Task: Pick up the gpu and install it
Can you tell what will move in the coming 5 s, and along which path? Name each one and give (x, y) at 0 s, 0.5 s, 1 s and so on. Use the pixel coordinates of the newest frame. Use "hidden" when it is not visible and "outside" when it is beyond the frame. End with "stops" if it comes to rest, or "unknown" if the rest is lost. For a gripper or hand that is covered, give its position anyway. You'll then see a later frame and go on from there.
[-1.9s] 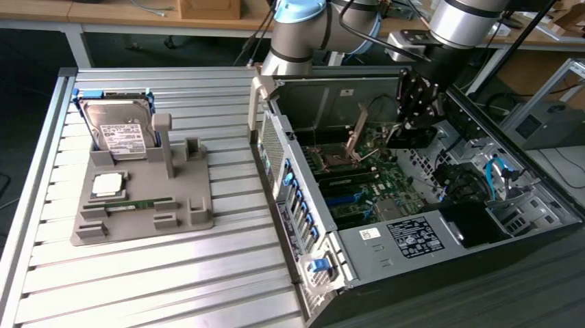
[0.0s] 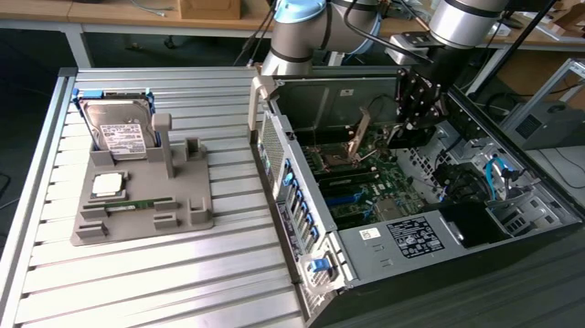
graphics card: (390, 135) (390, 135) (390, 135) (390, 136) (390, 136) (389, 136) (388, 136) (387, 137) (384, 136) (381, 136) (379, 136)

